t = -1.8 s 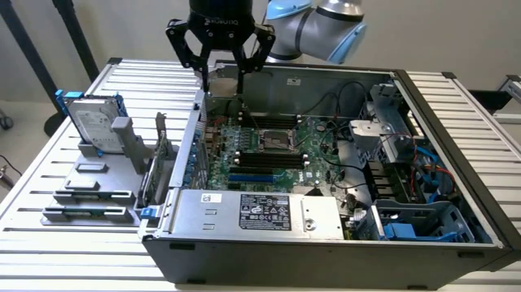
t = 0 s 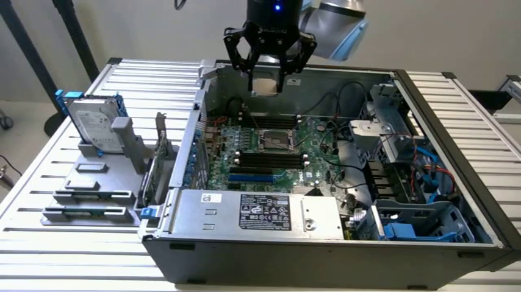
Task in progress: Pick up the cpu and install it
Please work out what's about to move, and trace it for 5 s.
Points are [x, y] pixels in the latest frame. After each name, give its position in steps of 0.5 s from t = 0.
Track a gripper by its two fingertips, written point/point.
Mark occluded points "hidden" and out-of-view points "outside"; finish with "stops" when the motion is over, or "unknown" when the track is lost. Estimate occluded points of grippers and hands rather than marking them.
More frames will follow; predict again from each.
square silver CPU: [265, 87] [271, 87] [278, 87] [279, 89] [280, 92] [281, 94] [282, 96] stops
gripper: [277, 90]/[252, 89] [284, 90]/[260, 89] [289, 90]/[265, 89] [289, 91]/[267, 90] [288, 92]/[266, 91] [289, 95]/[267, 94] [292, 98]/[270, 97] stops

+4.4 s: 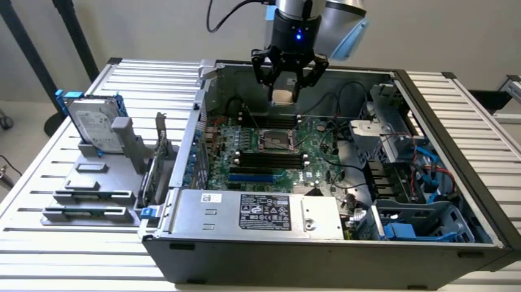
square silver CPU: [282, 97] [282, 98] [281, 101] [278, 106] [278, 111] [277, 115] [277, 118] [277, 121] [277, 123] stops
gripper: [292, 100]/[271, 99] [292, 100]/[271, 99] [289, 104]/[268, 103] [288, 109]/[267, 108] [288, 113]/[267, 112] [287, 117]/[266, 117] [287, 121]/[266, 120] [286, 124]/[266, 123] [286, 127]/[266, 126] stops

